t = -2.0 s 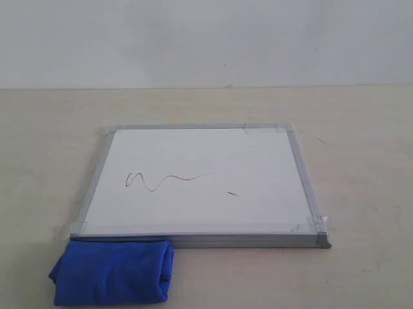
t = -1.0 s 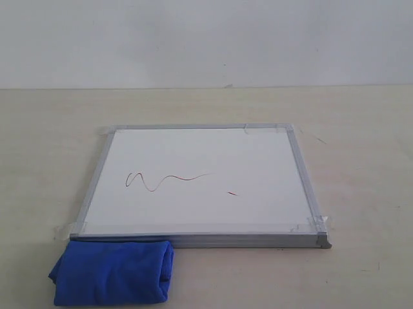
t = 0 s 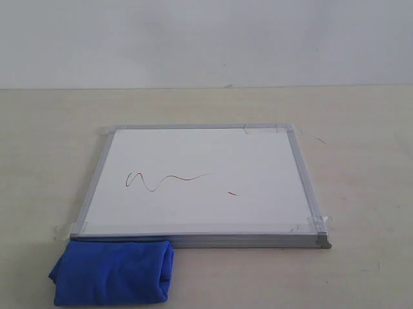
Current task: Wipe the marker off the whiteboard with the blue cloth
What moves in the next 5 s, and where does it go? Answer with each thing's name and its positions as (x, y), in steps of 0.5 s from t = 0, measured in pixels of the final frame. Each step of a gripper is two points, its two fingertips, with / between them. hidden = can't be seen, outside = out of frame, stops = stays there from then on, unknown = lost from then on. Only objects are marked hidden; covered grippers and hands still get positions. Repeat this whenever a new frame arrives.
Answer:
robot's right gripper: outside outside (211, 28)/(211, 28) (145, 164)/(145, 164) (120, 270)/(142, 221) (95, 291)/(115, 236) (90, 308)/(110, 241) outside/(108, 243) outside/(87, 245) outside/(105, 252) outside/(112, 257)

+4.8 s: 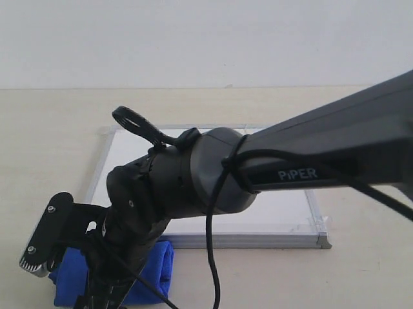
blue cloth: (112, 272) (112, 272) (112, 274) (151, 186) (200, 162) (204, 175) (139, 203) (208, 162) (161, 175) (156, 174) (136, 179)
robot's right gripper: outside/(109, 253) outside/(113, 255) (106, 292)/(108, 282) (99, 227)/(101, 221) (214, 150)/(217, 148) (203, 175)/(206, 173) (130, 207)/(133, 204) (200, 165)/(203, 164) (159, 178)/(162, 176) (140, 184)/(143, 182) (149, 170)/(152, 168)

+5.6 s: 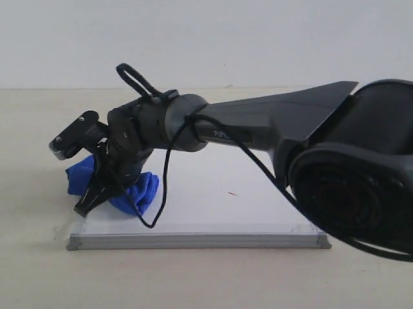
blue cloth: (112, 185) (125, 177) (137, 169) (154, 160) (156, 155) (193, 157) (271, 167) (235, 190) (239, 184) (281, 158) (317, 131)
robot's right gripper: (108, 190)/(111, 188) (144, 165)/(146, 163) (137, 170)/(140, 168) (114, 189)/(116, 186) (118, 174)/(121, 172) (186, 136)/(189, 134) (262, 167)/(265, 165) (215, 203)/(217, 201) (244, 176)/(246, 174) (201, 197)/(204, 194) (298, 120)/(301, 119)

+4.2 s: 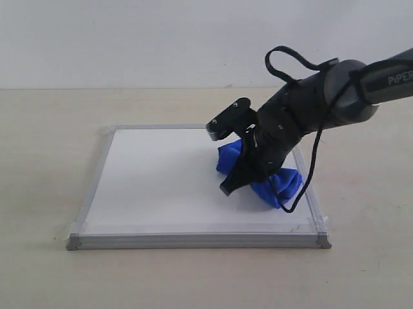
blue cloth: (259, 174) (295, 147) (325, 130) (327, 155) (329, 165) (327, 167) stops
robot's right gripper: (245, 177)/(248, 175) (226, 162)/(229, 160) (320, 124)/(324, 124) (316, 154)/(320, 153) (319, 160)/(322, 159) (301, 162)/(341, 158) (317, 126)/(322, 126) (314, 160)/(314, 160) (322, 172)/(322, 172) (332, 147)/(332, 147) (330, 176)/(330, 176)

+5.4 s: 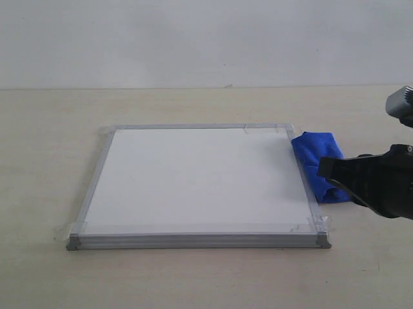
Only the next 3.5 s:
robot's right gripper: (331, 172)/(331, 172) (358, 162)/(358, 162) outside outside outside outside stops

